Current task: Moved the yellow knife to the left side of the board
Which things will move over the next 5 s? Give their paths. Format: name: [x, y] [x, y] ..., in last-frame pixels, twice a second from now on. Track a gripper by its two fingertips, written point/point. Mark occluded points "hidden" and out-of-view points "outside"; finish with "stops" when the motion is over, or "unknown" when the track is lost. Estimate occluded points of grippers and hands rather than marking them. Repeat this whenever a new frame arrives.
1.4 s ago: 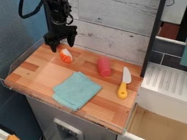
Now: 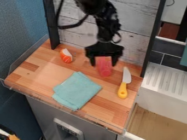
toy knife with yellow handle: [125, 82] [125, 82] [125, 82] [125, 82] [124, 81] [123, 79] [107, 67] [78, 59] [47, 56] [45, 61] [51, 64]
black robot gripper: [93, 66]/[113, 66] [100, 75]/[120, 77] [106, 85]/[126, 87] [112, 92]/[130, 96] [114, 91]/[128, 94] [115, 89]/[127, 91] [101, 78]/[113, 78] [74, 70]/[87, 68] [47, 69]/[59, 64] [45, 72]/[56, 68] [51, 75]/[62, 71]

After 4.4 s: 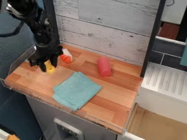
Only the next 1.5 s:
toy knife with yellow handle: [44, 60] [50, 63] [52, 65] [52, 65]
black robot gripper: [44, 72]/[55, 67] [50, 74]/[61, 70] [52, 75]/[63, 71] [51, 76]/[65, 71]

